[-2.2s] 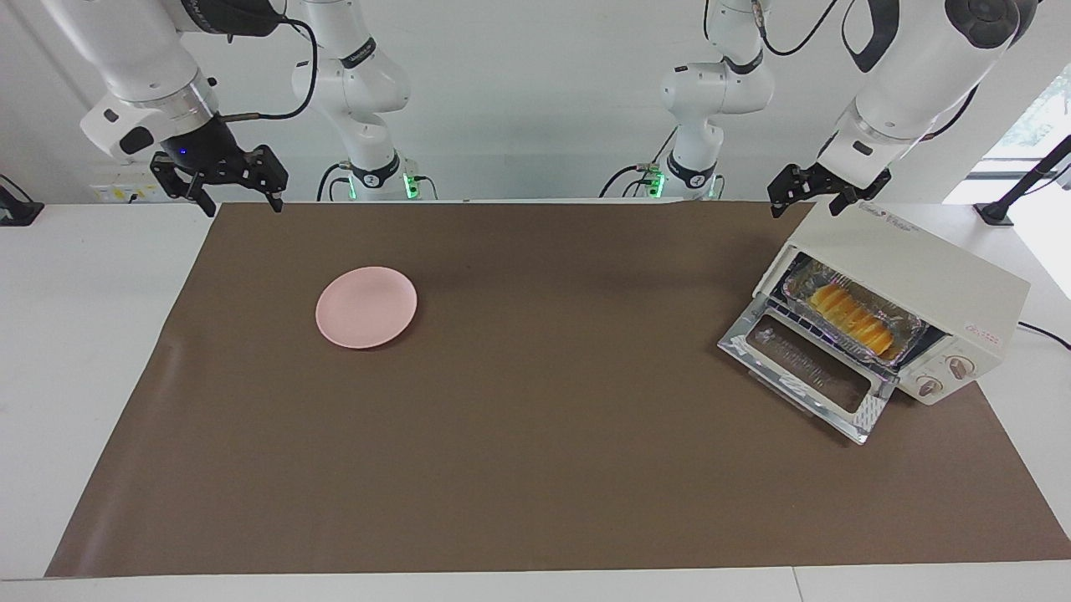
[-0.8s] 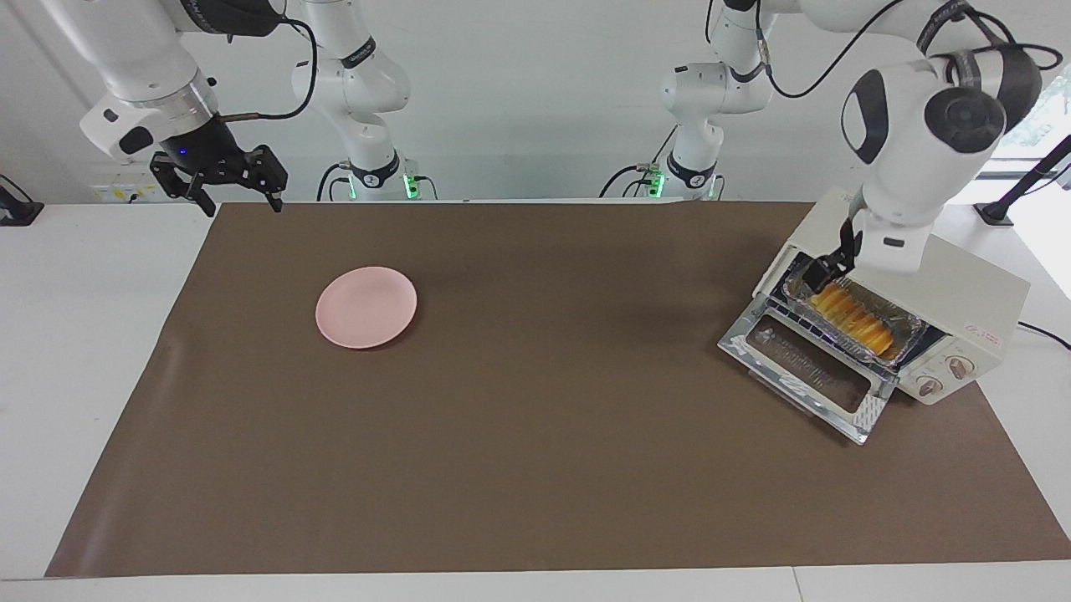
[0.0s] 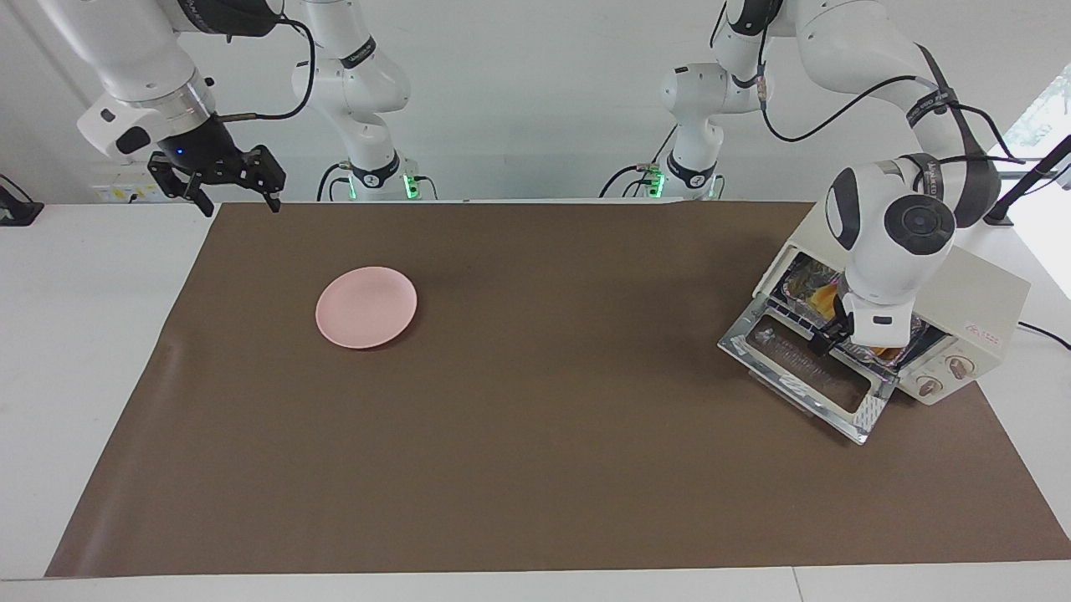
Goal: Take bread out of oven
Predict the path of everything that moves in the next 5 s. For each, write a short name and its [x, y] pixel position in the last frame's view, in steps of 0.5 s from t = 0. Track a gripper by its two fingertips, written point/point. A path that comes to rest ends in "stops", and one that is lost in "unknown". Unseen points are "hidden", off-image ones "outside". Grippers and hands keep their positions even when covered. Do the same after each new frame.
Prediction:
foil tray: [850, 313] [848, 314] [807, 330] [766, 346] [679, 347] [567, 340] [551, 342] stops
yellow ridged bread: [852, 318] [849, 319] [802, 335] [754, 351] [668, 353] [560, 348] [546, 353] stops
robot's left gripper: [822, 353]/[860, 322] [800, 356]/[835, 330] [820, 342]/[825, 338] [760, 355]/[761, 354] [575, 356]/[576, 356] [519, 341]/[520, 341] [506, 346]/[528, 345] [595, 327]/[649, 314] [769, 256]/[826, 244] [791, 211]/[847, 201] [778, 207]/[832, 201]
robot's right gripper: [212, 212]/[274, 208] [212, 212]/[274, 208] [212, 212]/[274, 208] [212, 212]/[274, 208] [212, 212]/[274, 208] [201, 211]/[262, 209] [206, 212]/[267, 210] [271, 241]/[331, 240] [417, 309]/[469, 309] [469, 348]/[516, 347] [475, 363]/[520, 360]

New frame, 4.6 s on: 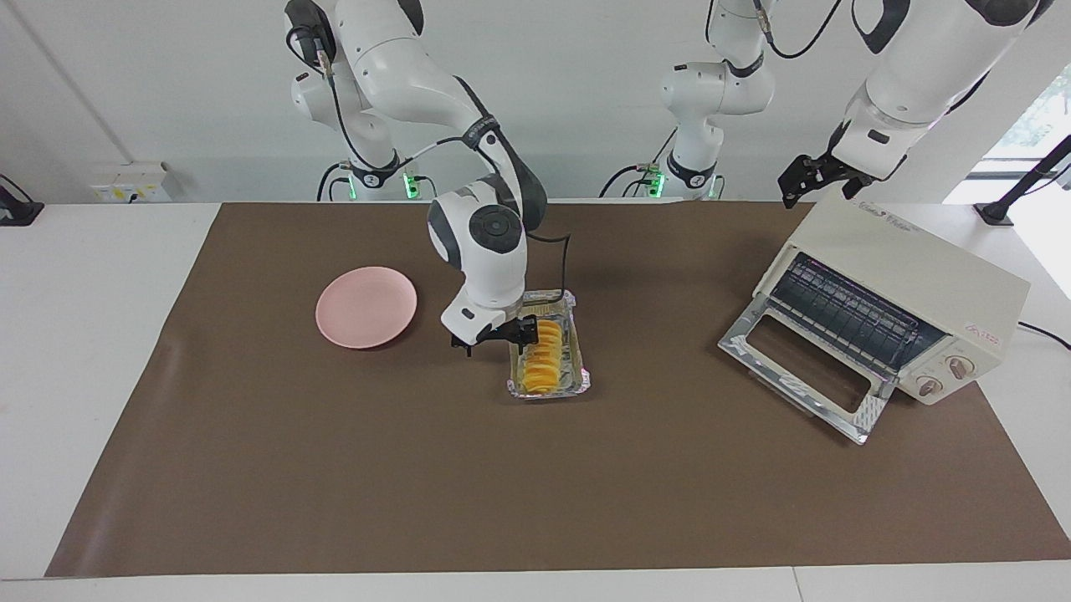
foil tray: [546, 344] [546, 344] [538, 346] [520, 352] [433, 384] [376, 413] [350, 431] stops
yellow ridged bread: [542, 356] [542, 356] [533, 357] [516, 362] [432, 395] [377, 425] [353, 443] stops
robot's left gripper: [790, 203]/[846, 194] [777, 206]/[831, 201] [776, 206]/[830, 201] [769, 218]/[821, 212] [776, 215]/[828, 208] stops
robot's right gripper: [471, 354]/[518, 352] [479, 366]/[517, 361] [499, 367]/[500, 367] [488, 367]/[489, 367] [393, 404]/[393, 404] [330, 438]/[330, 438] [311, 454]/[322, 453] [301, 435]/[353, 429] [331, 441]/[382, 436] [342, 439]/[376, 436] [352, 438]/[358, 438]

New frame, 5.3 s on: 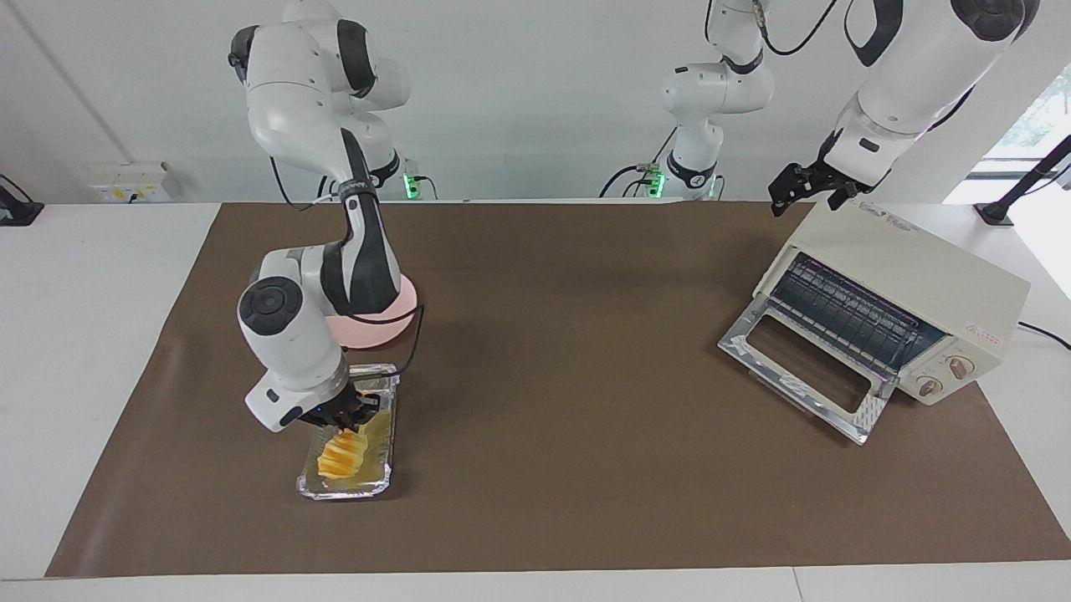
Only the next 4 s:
yellow ridged bread: [346, 440] [333, 389] [345, 319] [362, 307] [373, 309] stops
robot's right gripper: [347, 429]/[353, 429] [336, 373]/[342, 372] [347, 304]/[352, 303] [369, 301]/[374, 301] [362, 303]/[386, 301] [295, 290]/[348, 286] [230, 222]/[293, 215] [209, 174]/[275, 165] [209, 203]/[272, 195]

